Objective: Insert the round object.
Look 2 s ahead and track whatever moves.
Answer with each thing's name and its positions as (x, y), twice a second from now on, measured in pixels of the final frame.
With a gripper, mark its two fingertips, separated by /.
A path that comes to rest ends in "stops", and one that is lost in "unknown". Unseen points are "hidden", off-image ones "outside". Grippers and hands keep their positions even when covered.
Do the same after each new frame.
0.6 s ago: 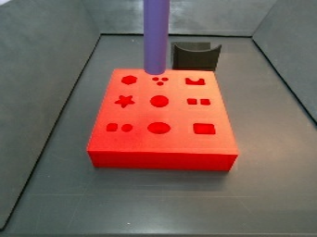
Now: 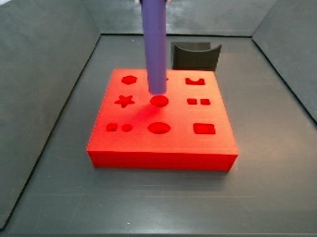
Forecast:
purple cylindrical peg: (155, 44) (155, 56) (156, 64) (158, 69) (164, 79)
robot gripper: (138, 5)/(169, 3) (138, 22)/(167, 20) (141, 32)/(169, 30) (144, 40)/(171, 38) (151, 54)/(177, 52)

